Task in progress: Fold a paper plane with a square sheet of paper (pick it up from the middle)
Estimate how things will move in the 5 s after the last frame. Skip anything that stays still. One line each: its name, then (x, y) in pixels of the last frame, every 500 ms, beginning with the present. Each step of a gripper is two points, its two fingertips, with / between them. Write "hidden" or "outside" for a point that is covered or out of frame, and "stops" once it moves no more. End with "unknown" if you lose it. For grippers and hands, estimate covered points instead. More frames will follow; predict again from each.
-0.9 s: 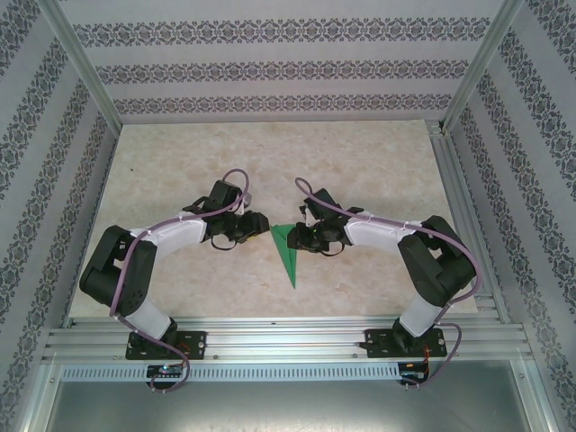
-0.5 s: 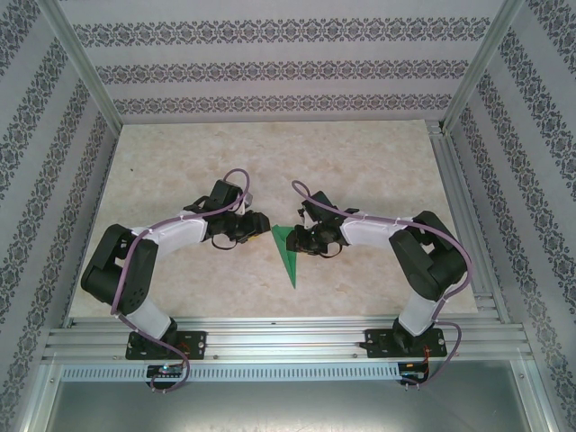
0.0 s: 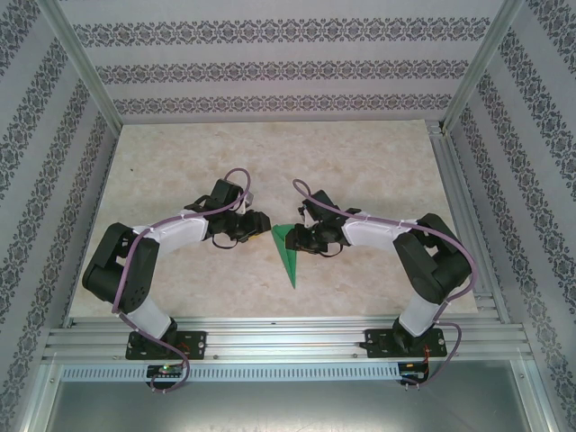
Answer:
green paper plane: (287, 248) (286, 247) (281, 247) (298, 234) (305, 230) (303, 231) (294, 228) (268, 220) stops
robot's left gripper: (261, 234)/(270, 229) (261, 233)/(271, 229) (257, 231)/(266, 226) (246, 226)/(255, 221) (248, 230)/(257, 225) (248, 230)/(257, 225) (245, 229)/(254, 224) (217, 219)/(225, 213) (215, 218)/(223, 212) (160, 213)/(192, 204) (175, 208)/(207, 210)
robot's right gripper: (287, 247)/(295, 249) (283, 255)/(290, 256) (283, 253)/(283, 253) (306, 231)/(306, 231) (301, 236)/(311, 234) (295, 239)/(309, 237) (291, 239)/(302, 236) (259, 220)/(273, 217) (279, 192)/(300, 187) (391, 217)/(425, 222) (378, 197)/(410, 199)

